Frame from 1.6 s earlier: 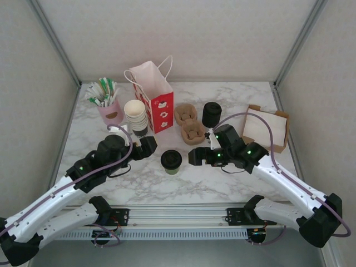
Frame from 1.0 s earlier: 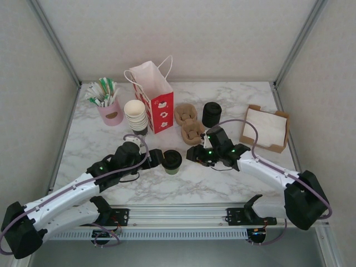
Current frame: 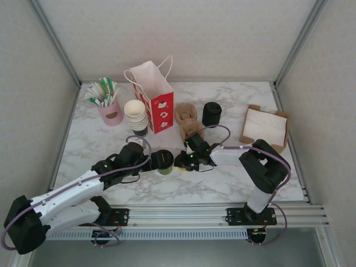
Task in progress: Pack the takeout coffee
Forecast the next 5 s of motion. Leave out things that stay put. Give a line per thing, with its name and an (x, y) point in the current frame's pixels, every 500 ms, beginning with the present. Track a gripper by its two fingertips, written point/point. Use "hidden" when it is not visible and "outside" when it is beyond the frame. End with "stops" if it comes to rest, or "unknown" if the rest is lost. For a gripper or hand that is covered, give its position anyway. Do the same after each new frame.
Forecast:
green coffee cup with black lid: (165, 162) (160, 163) (154, 164) (150, 164) (146, 165) stops
robot's left gripper: (146, 161)/(160, 157) (138, 160)/(152, 155) (138, 160)/(152, 156) (138, 161)/(152, 156) (127, 164)/(144, 157) (122, 141)/(141, 133) (140, 95)/(164, 95) (153, 86)/(172, 89) (138, 100)/(158, 100) (139, 102)/(159, 102) (141, 103)/(160, 103)
robot's right gripper: (175, 166)/(178, 167) (172, 166)/(175, 168) (171, 167)/(173, 167) (159, 170)/(160, 170) (156, 171)/(157, 172) (164, 160)/(171, 161) (192, 134)/(209, 136) (194, 129)/(213, 132) (193, 127)/(210, 126) (195, 130)/(212, 127) (201, 129)/(217, 125)

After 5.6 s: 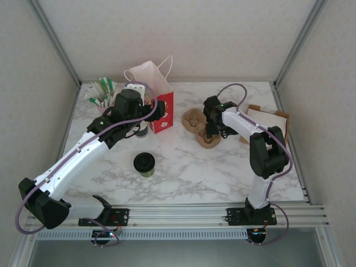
red and white paper bag: (154, 99) (154, 99) (154, 99) (154, 99) (154, 100) (154, 101) (157, 104) (165, 112) (167, 114) (170, 117) (172, 119)
robot's left gripper: (142, 103)/(161, 103) (149, 93)/(168, 94) (155, 82)/(170, 85) (162, 92)/(172, 95) (159, 90)/(174, 96) (159, 95)/(170, 99) (168, 100)/(171, 101) (177, 112)/(179, 113) (184, 124)/(188, 126) (182, 118)/(186, 120) (178, 117)/(187, 121)
robot's right gripper: (214, 135)/(231, 133) (216, 132)/(236, 133) (217, 127)/(237, 130) (216, 129)/(236, 132) (216, 129)/(235, 133) (215, 129)/(235, 133) (216, 129)/(235, 133) (217, 131)/(236, 134) (214, 131)/(234, 135) (208, 129)/(225, 133) (198, 114)/(212, 118)

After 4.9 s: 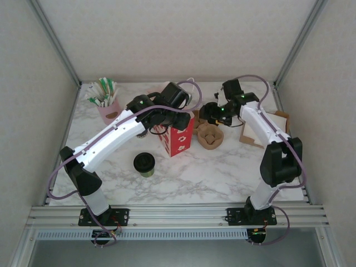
robot's left gripper: (180, 118)/(186, 121) (167, 106)/(189, 112) (141, 98)/(164, 98) (133, 99)/(153, 96) stops
robot's right gripper: (201, 118)/(216, 122) (185, 113)/(198, 115) (197, 120)/(209, 119) (199, 128)/(209, 125) (200, 128)/(209, 125) (199, 128)/(208, 125) (199, 129)/(207, 126) (200, 128)/(207, 125) (200, 128)/(206, 126) (200, 128)/(206, 126) (201, 125)/(206, 123)

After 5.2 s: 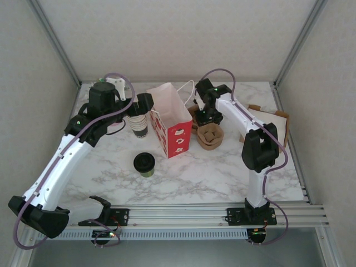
brown pulp cup carrier: (204, 125) (209, 120) (219, 113) (203, 102) (188, 93) (174, 91) (168, 92) (167, 96) (169, 100) (168, 104) (168, 107)
robot's left gripper: (130, 100)/(150, 97) (128, 86)/(148, 83) (131, 62)/(151, 57) (132, 66)/(149, 60) (124, 74)/(141, 67) (115, 81)/(132, 74) (109, 89)/(127, 82) (111, 92)/(128, 85) (112, 93)/(129, 86) stops
robot's right gripper: (202, 124)/(206, 122) (207, 120)/(212, 118) (217, 113)/(222, 112) (212, 101)/(218, 100) (185, 91)/(190, 91) (170, 88)/(175, 88) (166, 92)/(170, 92) (166, 96)/(170, 95) (168, 98)/(172, 98) (167, 104)/(171, 103) (166, 107)/(170, 106)

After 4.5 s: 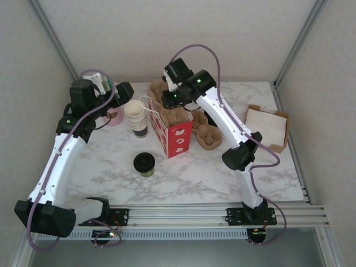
red and white paper bag: (171, 120) (170, 121) (170, 123) (170, 124) (171, 125) (172, 127) stops
brown pulp cup carrier: (168, 104) (168, 107) (168, 109) (169, 112) (170, 113) (171, 115) stops
robot's left gripper: (113, 94)/(130, 86) (114, 94)/(130, 87) (116, 95)/(132, 88) (116, 95)/(132, 88) (119, 97)/(134, 90) (132, 101)/(145, 98) (136, 99)/(148, 98) (138, 99)/(150, 98) (137, 98)/(150, 97) (136, 97)/(149, 96) (135, 97)/(147, 96)
robot's right gripper: (167, 104)/(171, 103) (166, 107)/(170, 106) (166, 112)/(171, 111) (166, 114)/(170, 112) (168, 116)/(172, 114) (168, 116)/(173, 114) (169, 117)/(173, 116) (169, 118)/(173, 116) stops

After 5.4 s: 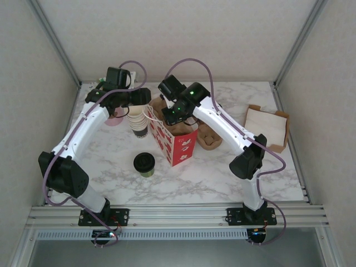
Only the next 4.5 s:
brown pulp cup carrier: (172, 117) (173, 123) (172, 127) (172, 132) (171, 136) stops
robot's left gripper: (135, 96)/(148, 95) (134, 95)/(147, 94) (131, 93)/(144, 92) (129, 93)/(142, 92) (128, 93)/(141, 91) (128, 93)/(142, 91) (125, 91)/(141, 89) (115, 85)/(135, 82) (103, 93)/(123, 89) (105, 117)/(121, 110)
robot's right gripper: (170, 120)/(174, 119) (170, 125)/(174, 124) (169, 131)/(173, 129) (170, 139)/(174, 137) (169, 143)/(173, 141) (168, 144)/(175, 140) (164, 131)/(176, 126) (162, 118)/(181, 112) (174, 119)/(196, 111) (195, 148)/(215, 142)

